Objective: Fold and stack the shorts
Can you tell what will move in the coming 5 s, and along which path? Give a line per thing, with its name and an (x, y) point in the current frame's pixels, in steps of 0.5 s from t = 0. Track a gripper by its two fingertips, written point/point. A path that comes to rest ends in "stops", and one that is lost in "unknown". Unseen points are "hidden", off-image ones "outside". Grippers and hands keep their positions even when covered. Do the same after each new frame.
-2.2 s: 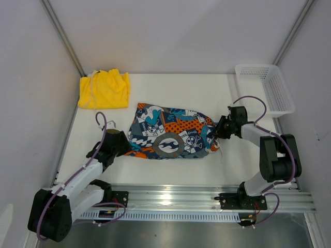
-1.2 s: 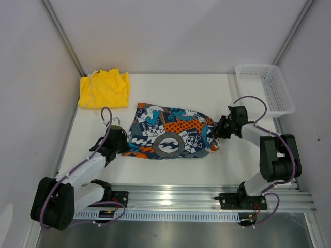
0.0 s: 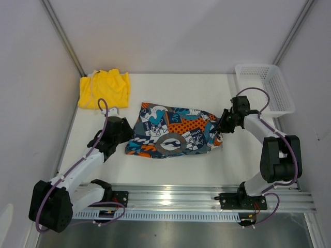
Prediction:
blue and orange patterned shorts: (173, 131) (173, 131) (173, 131) (173, 131) (177, 128) (177, 128) (176, 128) (172, 130) (169, 131) (167, 133) (166, 134)
robot's left gripper: (126, 134)/(133, 132) (163, 126)/(166, 125) (179, 129)/(179, 129) (189, 131)/(189, 131) (166, 123)/(169, 122) (136, 137)/(144, 133) (137, 137)/(146, 132) (143, 134)/(149, 131) (152, 139)/(156, 137) (143, 142)/(151, 138) (129, 144)/(139, 139)
robot's right gripper: (215, 130)/(216, 130) (213, 123)/(215, 124) (211, 120)/(213, 120) (195, 118)/(196, 118) (206, 112)/(207, 112) (203, 110)/(204, 111) (197, 110)/(198, 110) (185, 108)/(186, 109) (168, 110)/(169, 111) (158, 120)/(159, 120) (157, 125)/(159, 125)

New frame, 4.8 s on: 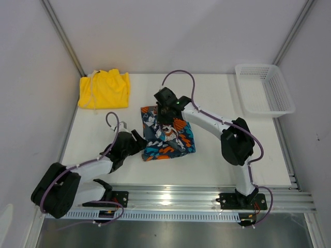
blue and orange patterned shorts: (167, 134) (166, 134) (164, 133) (164, 132) (164, 133) (161, 134) stops
robot's left gripper: (137, 146)/(146, 141) (127, 143)/(138, 138) (125, 146)/(136, 140) (126, 139)/(138, 134) (142, 123)/(151, 119) (144, 123)/(152, 120) (143, 125)/(148, 123) (147, 131)/(152, 129) (146, 140)/(157, 138) (142, 155)/(156, 151) (140, 155)/(154, 151)
robot's right gripper: (158, 123)/(160, 123) (154, 125)/(156, 125) (142, 124)/(151, 126) (158, 121)/(158, 121) (150, 145)/(150, 145) (151, 143)/(151, 143) (153, 124)/(153, 124) (153, 122)/(155, 123) (166, 101)/(173, 103) (176, 109)/(184, 112) (171, 111)/(173, 112)

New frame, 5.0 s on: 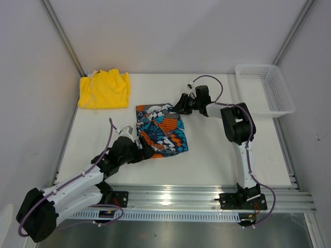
blue and orange patterned shorts: (161, 132) (159, 137) (156, 144) (156, 147) (155, 147) (151, 146) (153, 144) (156, 144) (157, 143) (157, 143) (152, 133)
robot's left gripper: (141, 155)/(154, 151) (139, 156)/(153, 152) (131, 149)/(145, 143) (125, 145)/(140, 140) (120, 155)/(133, 147) (123, 152)/(136, 145) (124, 151)/(137, 144) (126, 148)/(138, 142) (131, 142)/(139, 136) (136, 142)/(142, 138) (139, 138)/(139, 138)
robot's right gripper: (171, 111)/(174, 112) (182, 113)/(182, 113) (174, 151)/(184, 155) (183, 143)/(196, 147) (171, 144)/(181, 146) (161, 146)/(170, 145) (170, 144)/(170, 144) (175, 142)/(175, 142) stops

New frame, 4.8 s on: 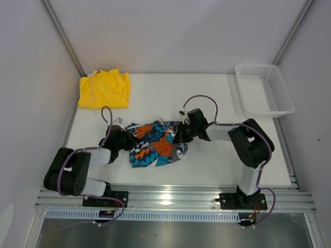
blue and orange patterned shorts: (157, 143) (147, 119) (137, 96) (128, 82) (119, 79) (110, 82) (105, 86) stops
robot's left gripper: (140, 141)/(140, 141) (134, 115)/(134, 115) (120, 89)/(120, 89) (113, 73)/(113, 73) (108, 72)/(108, 72) (85, 80)/(85, 80) (81, 86)/(91, 75) (76, 82)/(88, 71) (100, 76)/(108, 64) (108, 87)/(112, 75) (107, 78)/(115, 68)
robot's right gripper: (173, 142)/(173, 142) (164, 122)/(164, 122) (146, 95)/(146, 95) (145, 84)/(145, 84) (139, 79)/(141, 83) (140, 81)/(144, 89) (139, 87)/(144, 93) (148, 83)/(154, 88) (153, 83)/(157, 88) (156, 86)/(159, 91) (156, 78)/(160, 83)

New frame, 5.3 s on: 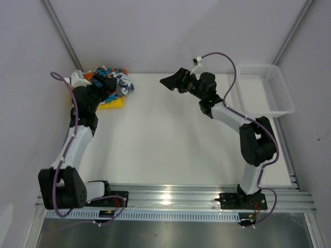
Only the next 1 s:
robot's left gripper: (104, 89)/(115, 79) (100, 128)/(112, 120) (100, 140)/(113, 132)
robot's right gripper: (161, 81)/(170, 82) (187, 113)/(201, 112) (195, 135)/(210, 135)

